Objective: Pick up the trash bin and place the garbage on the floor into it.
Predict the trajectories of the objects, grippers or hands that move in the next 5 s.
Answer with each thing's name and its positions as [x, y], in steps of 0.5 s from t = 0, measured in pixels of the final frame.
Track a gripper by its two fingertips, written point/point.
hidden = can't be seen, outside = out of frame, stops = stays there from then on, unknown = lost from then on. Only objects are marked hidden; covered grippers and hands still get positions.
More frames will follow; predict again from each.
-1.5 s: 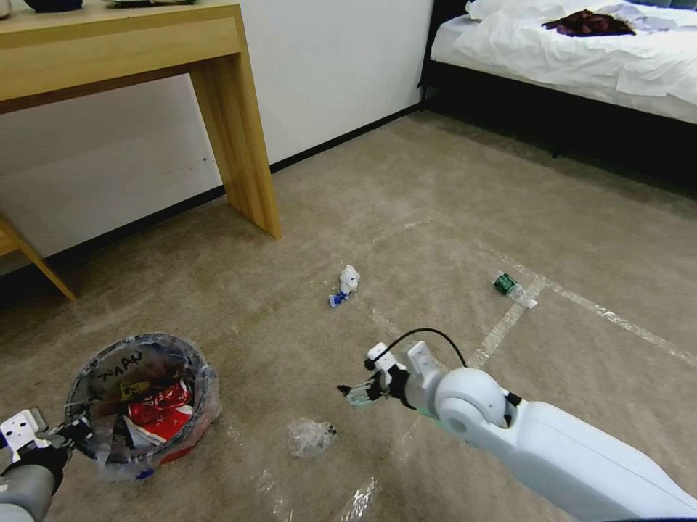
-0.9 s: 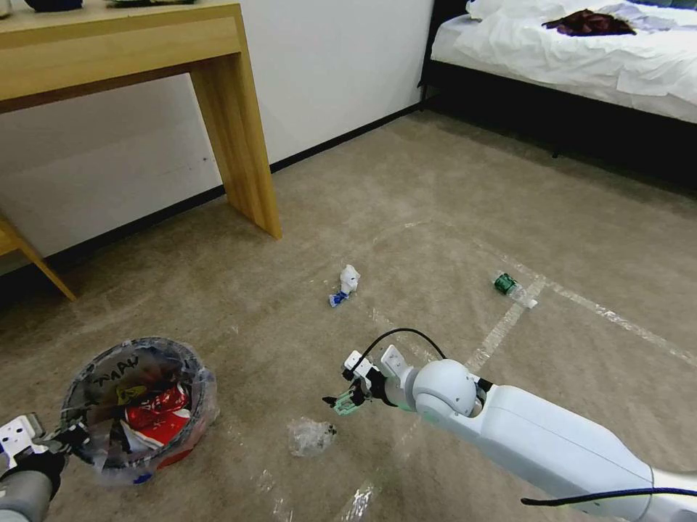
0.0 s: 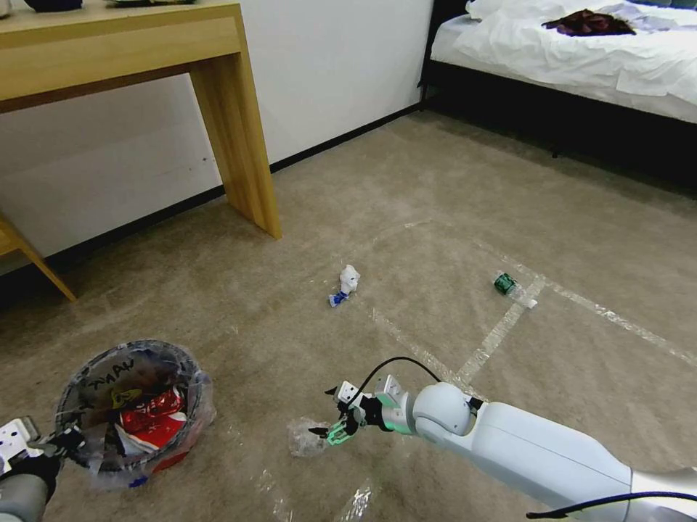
crumpled clear plastic wrap: [310, 437] [310, 437] [310, 437] [310, 437] [310, 437] [309, 438] [307, 440] [307, 443] [311, 441] [315, 413] [321, 379]
robot's right gripper: [328, 391]/[311, 428] [332, 399]/[315, 434] [330, 406]/[312, 440] [324, 414]/[305, 449] [325, 418]/[306, 452] [323, 417]/[304, 450] [316, 422]/[302, 446] [317, 430]/[308, 445] [318, 434]/[316, 438] [320, 434]/[320, 434] [328, 409]/[328, 409]

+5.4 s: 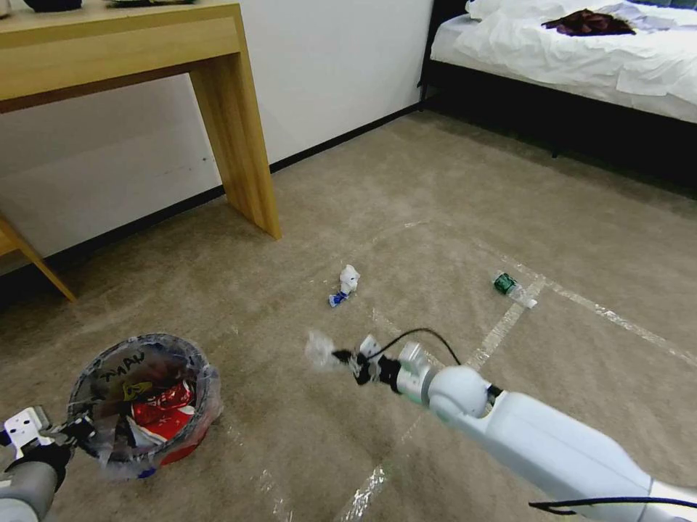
trash bin with plastic liner: [145, 405] [161, 394] [175, 385] [172, 382] [170, 381] [168, 379] [167, 379] [167, 381] [167, 383] [164, 387] [162, 388]
crumpled clear plastic wrap: [325, 352] [289, 300] [222, 290] [152, 334] [161, 351] [170, 367] [176, 380] [179, 386] [182, 391] [184, 397] [183, 398]
robot's left gripper: [88, 408]/[89, 408] [103, 395]/[104, 395] [123, 380]/[124, 380] [119, 379]/[120, 378] [114, 377]/[115, 377] [114, 376]/[115, 376] [114, 376]/[115, 376] [115, 378]/[116, 378] [115, 379]/[115, 378] [113, 383]/[113, 383] [109, 386]/[109, 386]
robot's right gripper: [334, 355]/[334, 355] [312, 305]/[311, 305] [242, 287]/[241, 287] [169, 335]/[169, 335] [187, 366]/[187, 366] [193, 373]/[193, 373] [196, 372]/[196, 372] [202, 366]/[198, 371] [214, 352]/[189, 384] [218, 331]/[180, 375] [240, 237]/[189, 269]

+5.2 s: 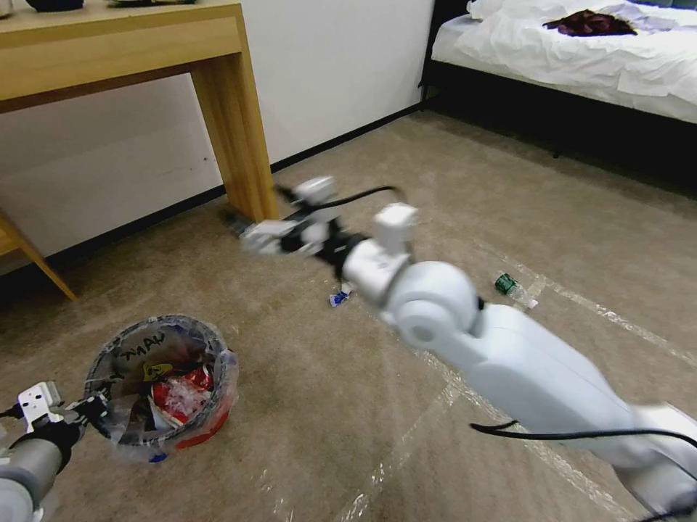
trash bin with plastic liner: [161, 388] [157, 391] [153, 394] [154, 395] [153, 396] [151, 397] [150, 397] stops
crumpled clear plastic wrap: [183, 397] [180, 398] [178, 399] [180, 399] [178, 401] [176, 400] [175, 401] stops
robot's left gripper: [107, 385]/[108, 385] [100, 389]/[100, 389] [94, 393]/[95, 393] [95, 395]/[96, 394] [92, 397]/[93, 397] [91, 397]/[92, 396] [91, 397]/[91, 396] [90, 398]/[91, 398] stops
robot's right gripper: [278, 188]/[225, 212] [511, 95]/[455, 104] [605, 167]/[538, 167] [598, 204]/[538, 201] [589, 216]/[530, 214] [582, 226]/[524, 223] [582, 226]/[524, 223] [583, 223]/[524, 221] [581, 223]/[522, 220] stops

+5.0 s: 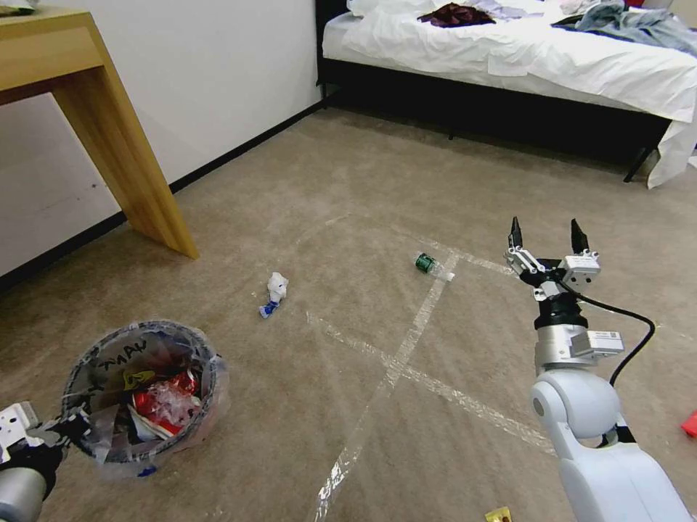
trash bin with plastic liner: [145, 398] [141, 399] [140, 401] [137, 402] [134, 402] [132, 401] stops
crumpled clear plastic wrap: [171, 403] [168, 405] [166, 407] [165, 408] [162, 407] [160, 407] stops
robot's left gripper: [85, 399]/[86, 398] [83, 401]/[83, 401] [80, 404]/[81, 404] [79, 404]/[79, 403] [78, 404]/[78, 403] [76, 403]/[76, 403] [70, 405]/[70, 404] stops
robot's right gripper: [576, 223]/[518, 220] [568, 226]/[510, 223] [561, 224]/[503, 222] [558, 221]/[498, 221] [557, 220]/[497, 219] [556, 222]/[497, 221] [556, 224]/[496, 223] [556, 225]/[497, 224] [555, 225]/[496, 224] [550, 224]/[491, 223] [548, 223]/[490, 223]

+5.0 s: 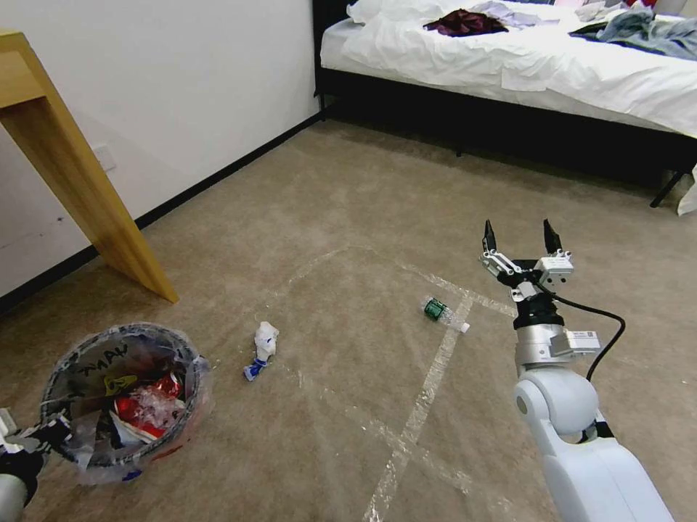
robot's right gripper: [548, 223]/[490, 223] [547, 225]/[489, 224] [539, 228]/[482, 228] [540, 229]/[483, 228] [542, 228]/[485, 228] [543, 229]/[485, 229] [541, 228]/[483, 228] [541, 229]/[483, 229] [540, 231]/[483, 231] [537, 232]/[480, 233] [533, 232]/[476, 234]

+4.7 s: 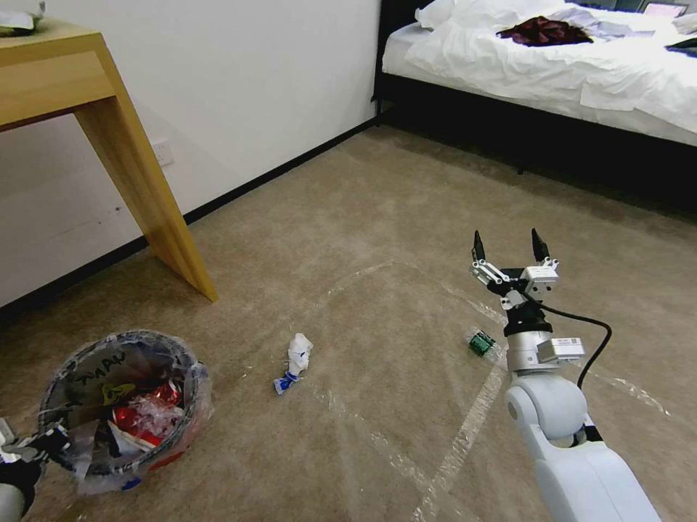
robot's right gripper: [537, 232]/[480, 233] [532, 231]/[475, 233] [527, 233]/[471, 234] [526, 232]/[470, 234] [509, 226]/[454, 230] stops

